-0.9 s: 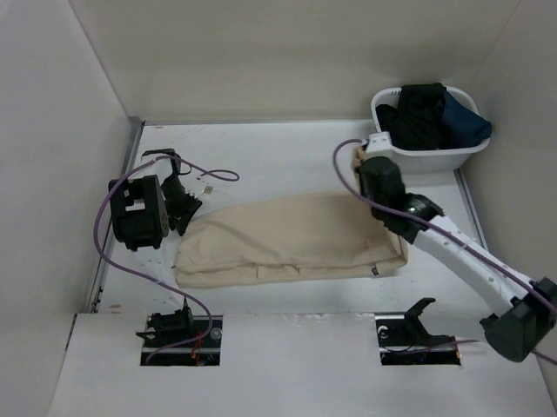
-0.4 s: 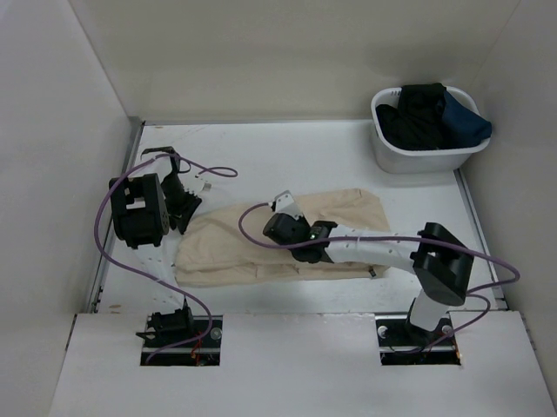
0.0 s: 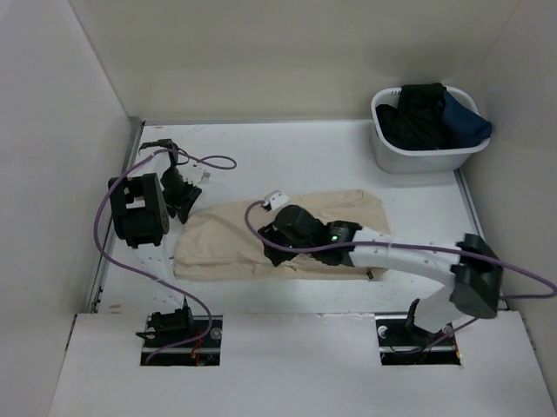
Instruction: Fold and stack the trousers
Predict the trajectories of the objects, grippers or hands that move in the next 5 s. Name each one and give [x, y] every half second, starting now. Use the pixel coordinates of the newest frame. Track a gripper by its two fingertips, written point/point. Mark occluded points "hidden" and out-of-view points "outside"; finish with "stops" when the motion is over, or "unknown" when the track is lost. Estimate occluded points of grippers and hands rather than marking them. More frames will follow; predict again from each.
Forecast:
beige trousers: [287, 238] [290, 239] [291, 239] [291, 239] [312, 235] [333, 233] [299, 248] [296, 243] [294, 237] [292, 240] [287, 237]
robot's left gripper: [176, 218]/[186, 223] [179, 178]/[191, 188] [280, 218]/[286, 229] [281, 223]/[286, 235] [215, 205]/[225, 214] [221, 216]/[231, 224] [232, 225]/[239, 229] [228, 219]/[237, 222] [229, 178]/[240, 187] [266, 266]/[270, 276] [258, 258]/[263, 269]
robot's right gripper: [266, 252]/[280, 241] [369, 252]/[369, 252] [377, 254]/[387, 261] [382, 238]/[400, 253] [399, 232]/[399, 232] [372, 185]/[372, 185] [272, 217]/[272, 217] [234, 231]/[247, 225] [338, 199]/[339, 199] [339, 199]/[339, 199] [321, 213]/[321, 213]

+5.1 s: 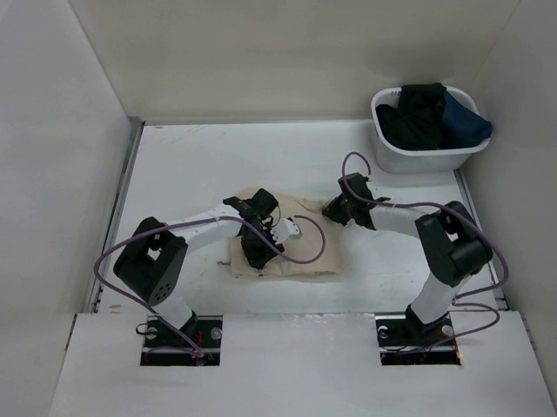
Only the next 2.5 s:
beige trousers: [286, 236] [282, 229] [280, 228] [295, 219] stops
robot's left gripper: [257, 256]/[261, 267] [254, 241]/[259, 252] [246, 203]/[255, 209] [235, 224]/[245, 227] [229, 211]/[240, 216] [153, 187]/[171, 186]
robot's right gripper: [325, 212]/[325, 212] [336, 178]/[336, 178] [305, 232]/[305, 232] [323, 220]/[323, 220] [347, 198]/[359, 204] [418, 211]/[443, 230]

